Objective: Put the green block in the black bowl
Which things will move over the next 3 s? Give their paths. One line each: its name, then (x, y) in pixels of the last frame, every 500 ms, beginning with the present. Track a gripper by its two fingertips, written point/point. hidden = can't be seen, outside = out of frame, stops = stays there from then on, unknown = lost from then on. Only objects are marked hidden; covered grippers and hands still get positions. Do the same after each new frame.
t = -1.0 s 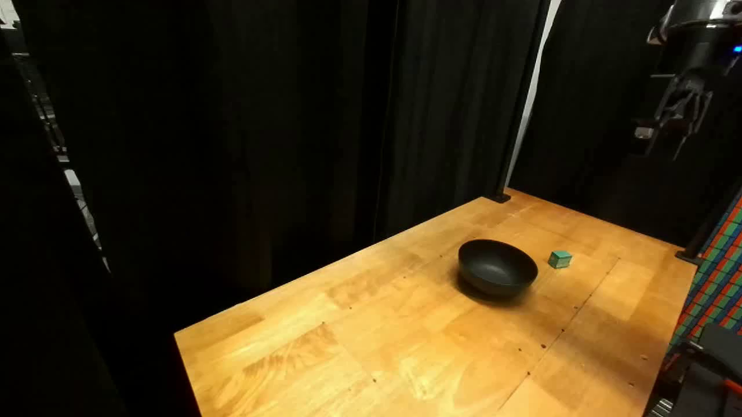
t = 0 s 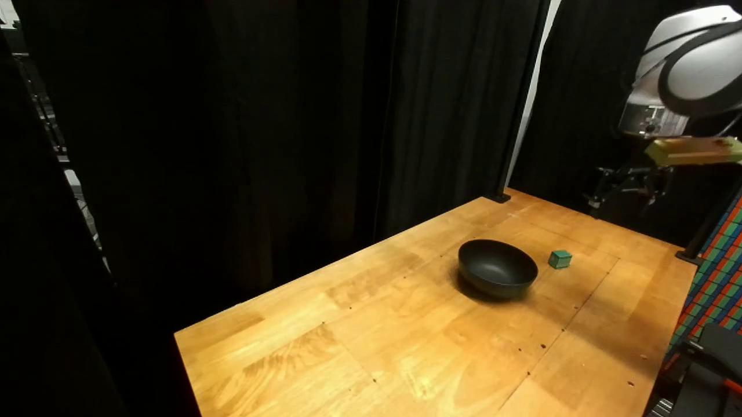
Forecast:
green block: (560, 259) (560, 259) (560, 259) (555, 255) (540, 241) (526, 227) (517, 219)
robot gripper: (592, 213)/(640, 217) (574, 229)/(619, 236) (555, 244)/(598, 256) (538, 251)/(577, 264) (526, 239)/(556, 250) (514, 227)/(535, 236) (507, 220)/(522, 228)

